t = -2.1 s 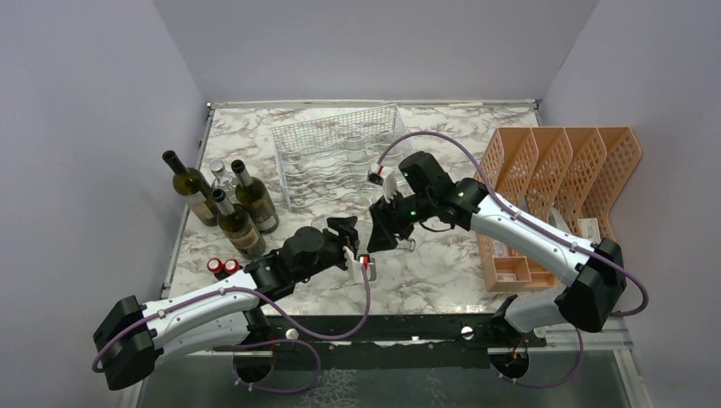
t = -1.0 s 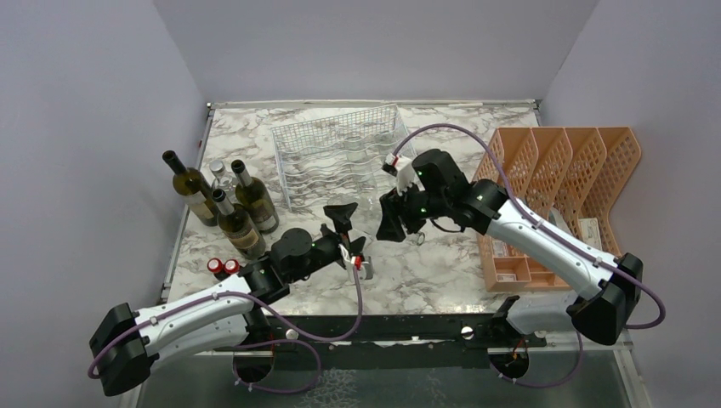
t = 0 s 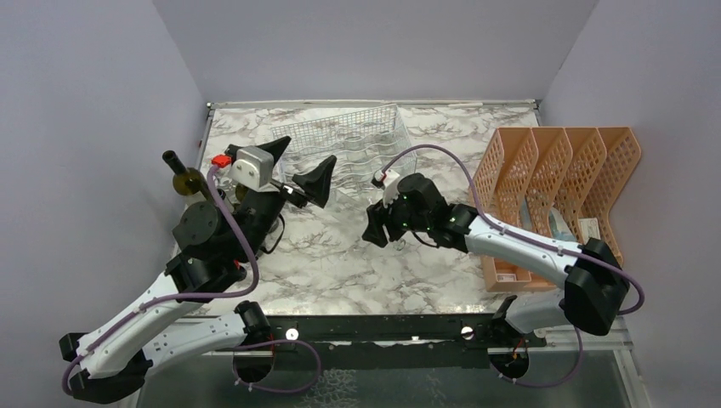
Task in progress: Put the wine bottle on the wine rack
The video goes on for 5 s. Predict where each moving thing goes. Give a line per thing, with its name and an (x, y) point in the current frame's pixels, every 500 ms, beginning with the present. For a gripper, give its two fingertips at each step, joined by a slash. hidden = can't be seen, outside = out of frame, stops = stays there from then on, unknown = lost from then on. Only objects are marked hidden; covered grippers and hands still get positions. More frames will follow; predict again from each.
slim clear glass bottle: (356, 214) (346, 203) (338, 190) (331, 176) stops
green wine bottle with tan label: (256, 201) (256, 201) (256, 201) (256, 201) (256, 201) (256, 201) (256, 201) (256, 201) (256, 201) (256, 201) (270, 209)
robot's left gripper: (293, 136)/(336, 155) (290, 149)/(333, 164) (279, 148)/(322, 163) (269, 148)/(313, 163) (271, 149)/(315, 165) (260, 143)/(306, 158) (228, 131)/(279, 144) (191, 132)/(246, 141) stops
robot's right gripper: (364, 235)/(377, 223) (350, 225)/(365, 215) (335, 211)/(352, 204) (321, 191)/(339, 188) (320, 190)/(338, 187) (316, 191)/(342, 186) (303, 193)/(325, 180) (247, 184)/(261, 161) (236, 191)/(246, 172) (235, 181)/(240, 173) (249, 192)/(254, 183)

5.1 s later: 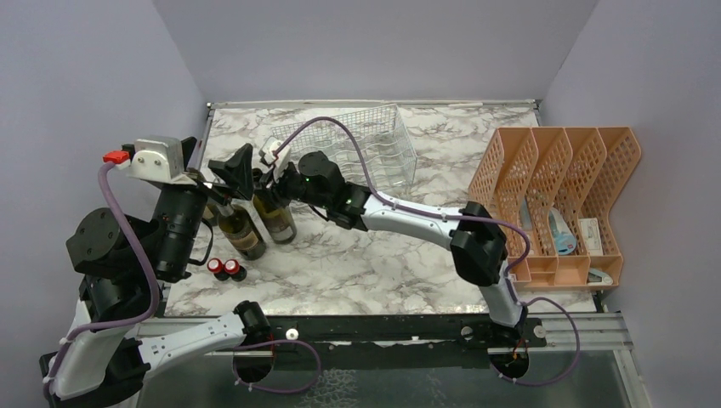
green wine bottle with tan label: (273, 211) (312, 227) (360, 239) (378, 238) (393, 238) (390, 243) (387, 248) (383, 240) (368, 223) (342, 230) (334, 233)
robot's left gripper: (198, 136)/(251, 144) (239, 148)/(287, 162) (318, 195)/(349, 220) (363, 225)/(384, 253) (378, 230)/(394, 260) (393, 242)/(400, 277) (395, 248)/(398, 279) (386, 238)/(394, 269) (363, 202)/(374, 233) (340, 213)/(342, 240) (337, 213)/(338, 237)
robot's right gripper: (251, 192)/(257, 183) (295, 207)/(301, 198) (354, 209)/(362, 203) (390, 200)/(399, 197) (397, 206)/(405, 200) (390, 228)/(395, 218) (391, 231)/(395, 221) (400, 231)/(414, 206) (423, 218)/(441, 198) (390, 244)/(411, 224) (370, 257)/(385, 236)

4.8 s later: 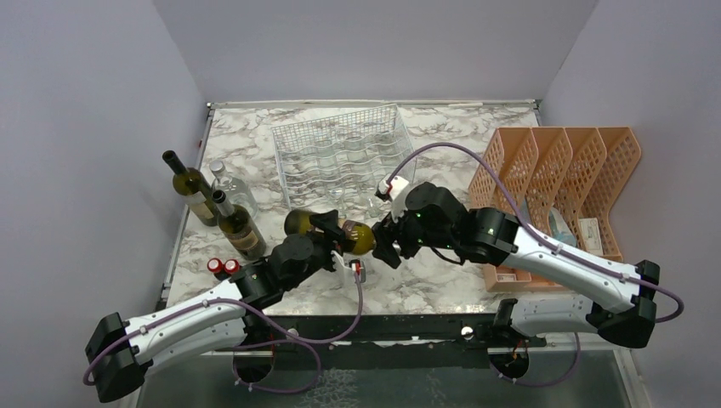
green wine bottle with tan label: (335, 233) (333, 233) (333, 233) (335, 233) (345, 227) (356, 219) (351, 222) (332, 223) (322, 214) (310, 200) (300, 187)
robot's left gripper: (338, 212)/(339, 236) (337, 213)/(338, 236) (337, 214)/(338, 237) (337, 215)/(337, 238) (338, 211)/(341, 239) (318, 184)/(342, 216) (288, 156)/(329, 182) (289, 147)/(333, 165) (286, 141)/(332, 155) (274, 135)/(321, 148) (275, 138)/(321, 152)
robot's right gripper: (374, 252)/(391, 232) (369, 265)/(381, 246) (369, 265)/(378, 250) (371, 264)/(376, 255) (380, 259)/(386, 250) (393, 252)/(401, 244) (379, 261)/(386, 254) (356, 262)/(363, 257) (334, 250)/(343, 247) (312, 234)/(322, 232) (297, 218)/(306, 218)

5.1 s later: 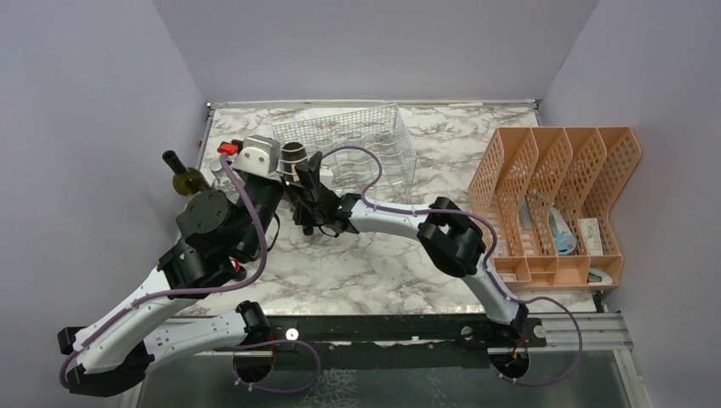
green wine bottle with brown and white label: hidden (240, 228) (240, 228) (240, 228) (240, 228) (240, 228) (266, 233) (315, 243) (362, 251) (391, 245) (391, 247)
robot's left gripper: (275, 139)/(321, 152) (277, 139)/(323, 153) (278, 135)/(324, 150) (258, 118)/(308, 132) (239, 111)/(291, 124) (233, 111)/(285, 122) (229, 112)/(282, 120) (234, 114)/(286, 121) (275, 167)/(317, 179) (346, 216)/(371, 244) (380, 231)/(395, 264)
robot's right gripper: (296, 216)/(305, 216) (293, 209)/(306, 209) (291, 205)/(311, 206) (289, 200)/(310, 195) (232, 219)/(247, 197) (214, 214)/(224, 195) (218, 213)/(223, 203) (268, 230)/(273, 220) (345, 223)/(352, 215) (381, 210)/(391, 205) (386, 210)/(395, 204)

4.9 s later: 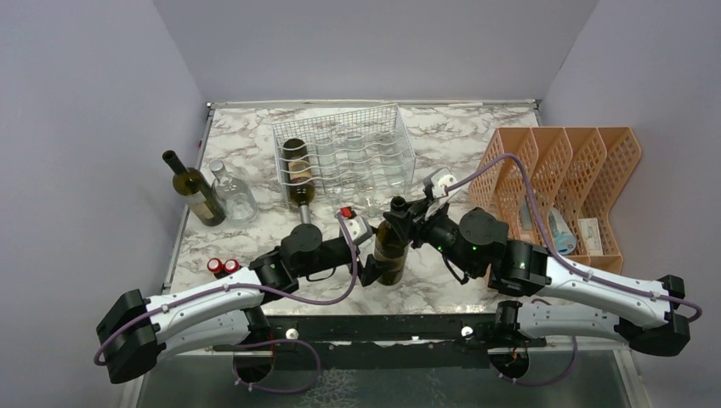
green wine bottle with brown and white label: (391, 246) (390, 256) (387, 258) (381, 246) (374, 215) (344, 223) (335, 219) (332, 217) (331, 216) (336, 210) (360, 175)
robot's left gripper: (380, 231)/(395, 264) (391, 243)/(399, 276) (393, 249)/(397, 282) (383, 232)/(393, 263) (364, 199)/(377, 230) (340, 203)/(345, 229) (337, 200)/(337, 222) (337, 199)/(335, 219) (337, 200)/(335, 220) (336, 196)/(336, 220) (329, 187)/(339, 215)
robot's right gripper: (386, 210)/(395, 204) (388, 229)/(394, 220) (388, 238)/(393, 227) (391, 242)/(404, 213) (399, 226)/(419, 201) (392, 226)/(419, 205) (378, 250)/(397, 228) (368, 254)/(379, 237) (368, 252)/(375, 242) (373, 245)/(380, 236) (392, 216)/(402, 209)

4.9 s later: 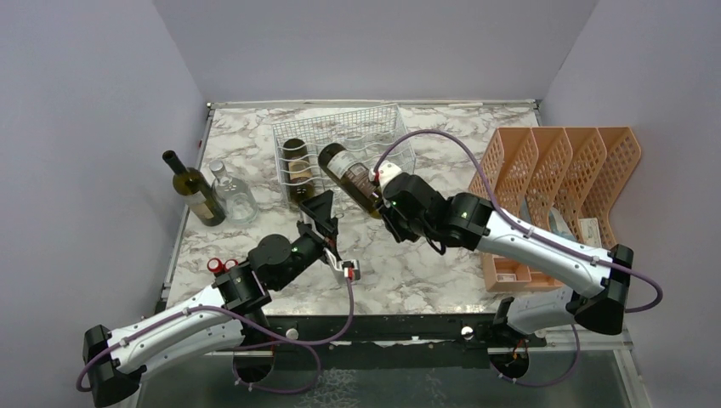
green wine bottle with brown and white label: (354, 183) (386, 141) stops
wide clear glass bottle with cap: (233, 195) (233, 195) (233, 195) (233, 195) (233, 195) (233, 195) (233, 195) (233, 195) (234, 195) (248, 212) (272, 224)
robot's left gripper: (332, 192)/(337, 218) (304, 162)/(342, 186) (310, 180)/(348, 193) (307, 182)/(345, 195) (308, 180)/(347, 191) (298, 169)/(336, 177) (230, 162)/(268, 154) (202, 167)/(227, 156) (213, 169)/(225, 163) (224, 187)/(237, 183) (255, 198)/(269, 198)
robot's right gripper: (389, 224)/(398, 216) (401, 187)/(411, 183) (396, 182)/(405, 180) (395, 178)/(405, 177) (393, 177)/(405, 176) (390, 160)/(415, 159) (405, 176)/(427, 172) (406, 193)/(424, 187) (406, 195)/(422, 189) (406, 196)/(420, 190) (395, 203)/(410, 196)

